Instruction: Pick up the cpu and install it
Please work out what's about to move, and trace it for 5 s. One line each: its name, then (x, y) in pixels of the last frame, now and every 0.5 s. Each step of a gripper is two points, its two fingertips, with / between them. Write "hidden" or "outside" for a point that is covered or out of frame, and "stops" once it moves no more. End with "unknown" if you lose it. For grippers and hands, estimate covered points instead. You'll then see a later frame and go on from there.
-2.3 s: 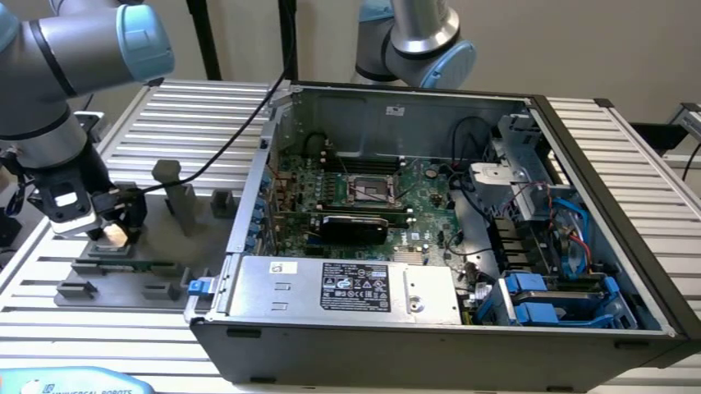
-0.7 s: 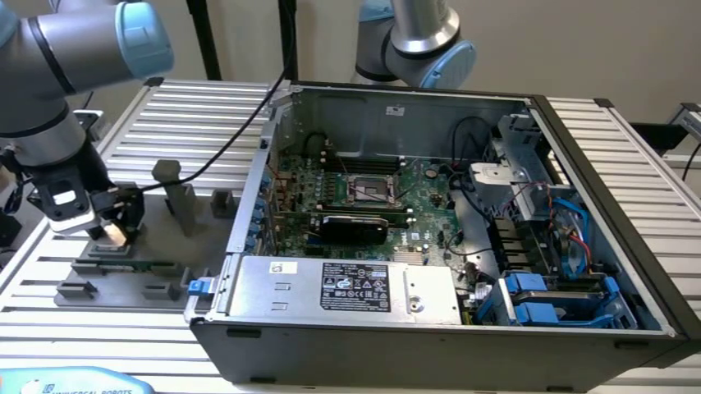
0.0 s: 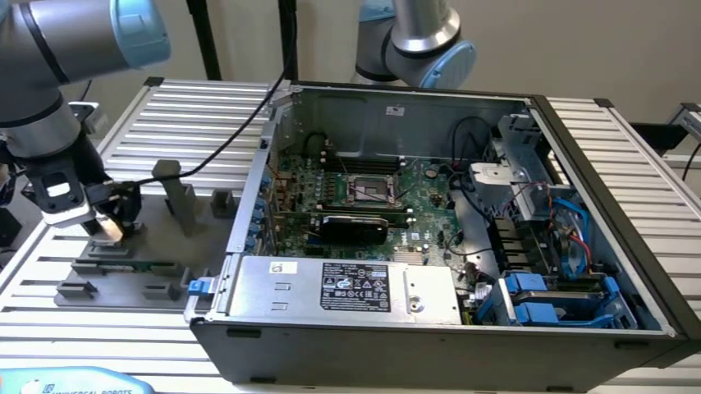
square silver CPU: (107, 230) (101, 220) (94, 210) (87, 200) (79, 190) (72, 179) (65, 166) (66, 152) (71, 138) (83, 125) (96, 113)
gripper: (129, 233)/(99, 232) (124, 226)/(93, 225) (118, 216)/(85, 215) (111, 205)/(77, 204) (104, 194)/(69, 193) (97, 182)/(60, 181) (91, 169)/(53, 167) (91, 155)/(52, 154) (99, 141)/(58, 139) (111, 127)/(69, 125) (126, 115)/(83, 113)

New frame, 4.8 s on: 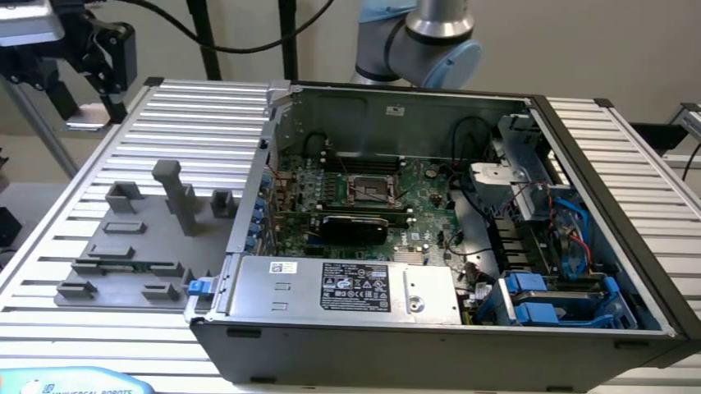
square silver CPU: (90, 117) (105, 108) (122, 100) (143, 97) (166, 96) (189, 96) (212, 96) (235, 96) (256, 97) (280, 97) (302, 99)
gripper: (120, 120)/(77, 118) (135, 109)/(91, 107) (153, 102)/(108, 99) (174, 100)/(129, 97) (196, 100)/(152, 97) (218, 100)/(175, 97) (240, 100)/(197, 97) (262, 100)/(219, 97) (283, 101)/(241, 98) (305, 101)/(263, 98) (325, 103)/(284, 100)

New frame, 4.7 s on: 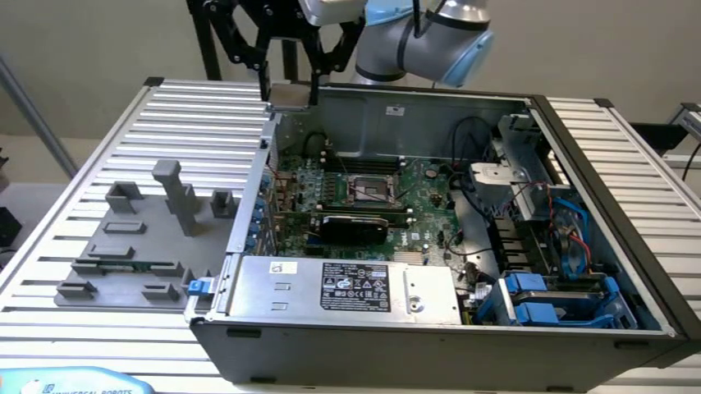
square silver CPU: (289, 97) (310, 99) (330, 102) (349, 105) (363, 106) (372, 106) (378, 106) (380, 107) stops
gripper: (313, 102)/(272, 99) (333, 104)/(293, 101) (354, 106)/(314, 104) (370, 109)/(332, 106) (382, 110)/(345, 108) (391, 111)/(355, 109) (395, 111)/(361, 109) (396, 110)/(363, 108) (397, 112)/(364, 110) stops

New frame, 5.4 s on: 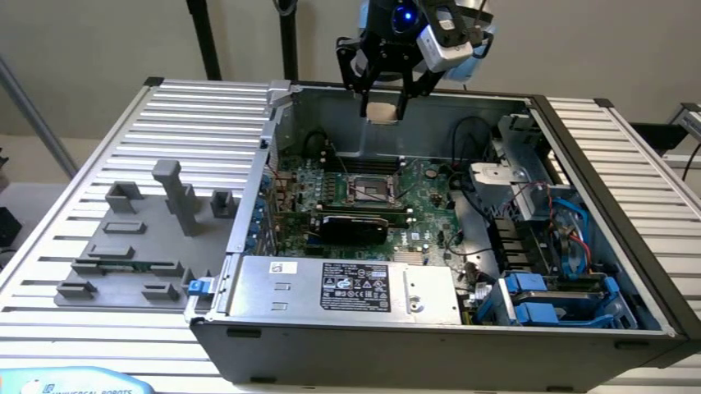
gripper: (397, 117)/(366, 115) (397, 117)/(366, 115) (398, 118)/(366, 114) (399, 120)/(368, 114) (399, 121)/(369, 114) (400, 122)/(370, 114) (400, 124)/(371, 114) (400, 126)/(373, 114) stops

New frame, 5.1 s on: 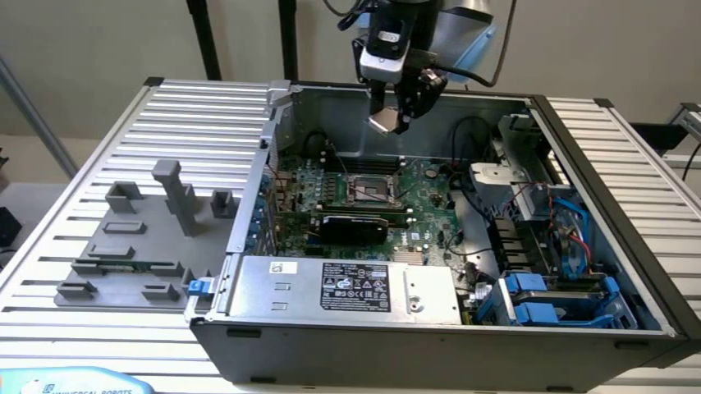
square silver CPU: (384, 120) (385, 122) (386, 123) (386, 125) (386, 126) (387, 128) (388, 129) (390, 131) (390, 133) (389, 135) (386, 138)
gripper: (400, 131)/(378, 116) (400, 133)/(380, 116) (400, 135)/(381, 117) (399, 137)/(383, 118) (398, 138)/(385, 120) (397, 140)/(387, 121) (397, 142)/(388, 123) (395, 145)/(390, 125) (394, 147)/(391, 127) (391, 149)/(390, 129) (386, 152)/(385, 132)

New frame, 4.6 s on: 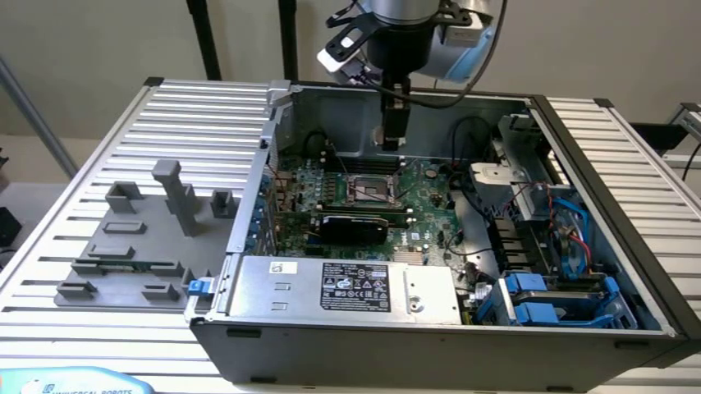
square silver CPU: (389, 136) (385, 139) (382, 142) (378, 146) (376, 150) (374, 155) (373, 159) (372, 161) (372, 164) stops
gripper: (390, 150)/(389, 130) (385, 152)/(384, 132) (381, 155)/(380, 135) (379, 159)/(379, 139) (377, 163)/(376, 143) (376, 168)/(375, 148) (375, 172)/(375, 152) (374, 175)/(374, 156) stops

